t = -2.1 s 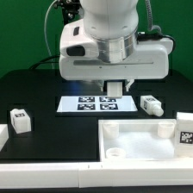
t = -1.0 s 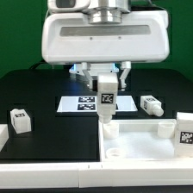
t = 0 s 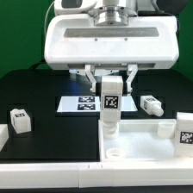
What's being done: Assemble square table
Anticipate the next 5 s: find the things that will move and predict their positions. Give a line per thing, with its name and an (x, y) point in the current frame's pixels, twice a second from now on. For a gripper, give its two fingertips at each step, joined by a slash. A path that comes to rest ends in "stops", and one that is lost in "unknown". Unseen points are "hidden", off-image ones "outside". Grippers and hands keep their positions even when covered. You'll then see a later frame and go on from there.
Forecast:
white table leg: (111, 103) (116, 105) (112, 117) (118, 125) (116, 127) (115, 129) (113, 132) (113, 132) (116, 132) (115, 133) (117, 134)
white table leg: (185, 135) (185, 135) (185, 135) (185, 135) (184, 135) (183, 135) (181, 135) (181, 135) (182, 134) (187, 135) (187, 135)
gripper: (102, 95)/(120, 95) (107, 97)/(125, 97) (102, 110)/(120, 110) (108, 115)/(126, 114) (107, 120)/(125, 120) (104, 127)/(122, 127) (96, 128)/(131, 128) (96, 123)/(137, 119) (104, 125)/(131, 122) (106, 127)/(122, 127) (114, 126)/(121, 130)

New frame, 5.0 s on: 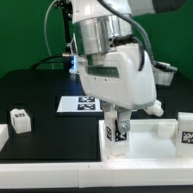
gripper: (114, 126)/(121, 130) (107, 125)/(129, 129) (100, 126)/(138, 127) (99, 129)/(138, 125) (109, 127)/(127, 128) (114, 126)/(123, 131) (112, 124)/(133, 132) (106, 128)/(144, 131) (98, 128)/(138, 125) (109, 128)/(128, 127) (110, 126)/(124, 130)

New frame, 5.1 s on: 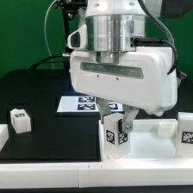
gripper: (110, 126)/(123, 130) (114, 124)/(120, 129) (121, 124)/(121, 129) (114, 121)/(138, 131) (102, 123)/(140, 128) (100, 125)/(139, 127) (112, 125)/(127, 128) (116, 123)/(120, 128) (121, 121)/(119, 127) (120, 123)/(115, 128) (121, 119)/(115, 129)

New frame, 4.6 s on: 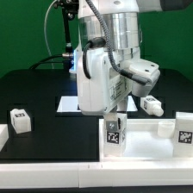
gripper: (120, 123)/(115, 128) (121, 115)/(117, 127) (126, 102)/(123, 112) (126, 102)/(123, 113) (125, 98)/(148, 105) (113, 102)/(148, 105) (102, 107)/(141, 106) (83, 117)/(120, 116) (86, 125)/(122, 125) (86, 139)/(120, 140) (92, 139)/(112, 140)

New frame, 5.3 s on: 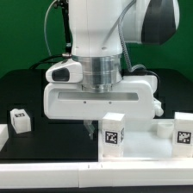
white table leg: (113, 135) (103, 134) (97, 133) (91, 132) (104, 127) (116, 123) (117, 120) (112, 120) (114, 125) (114, 134) (109, 136)
white square tabletop: (144, 144) (134, 142) (126, 141) (119, 140) (112, 137) (105, 135) (99, 134) (94, 134) (107, 135) (133, 140) (140, 144)
white table leg: (183, 135) (172, 133) (165, 131) (158, 129) (150, 120) (142, 111) (136, 107) (131, 107) (152, 114) (177, 128) (179, 135)
gripper: (98, 139)/(102, 139) (89, 138)/(92, 138) (77, 138)/(80, 138) (71, 139)/(74, 138) (66, 139)/(69, 138) (75, 140)/(77, 139) (70, 140)/(71, 139) (67, 141)/(69, 140) (65, 141)/(68, 140) (88, 140)/(91, 140) (93, 140)/(97, 140)

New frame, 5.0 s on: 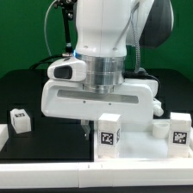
white table leg: (109, 136) (109, 136) (109, 136) (109, 136) (109, 136) (109, 136) (112, 136) (114, 136) (118, 135) (132, 131) (153, 126)
white square tabletop: (140, 144) (140, 144) (140, 144) (140, 144) (140, 144) (140, 144) (139, 143) (138, 141) (133, 139) (126, 136) (119, 135)
white table leg: (179, 135) (179, 135) (179, 135) (179, 135) (179, 135) (179, 135) (180, 133) (181, 131) (177, 125) (166, 115) (152, 106)
gripper: (93, 140)/(97, 140) (85, 135)/(107, 137) (86, 128)/(120, 131) (107, 117)/(132, 127) (118, 116)/(135, 128) (129, 114)/(137, 126) (134, 119)/(143, 133) (137, 125)/(139, 127) (120, 121)/(122, 122) (108, 121)/(110, 122) (79, 123)/(82, 123)

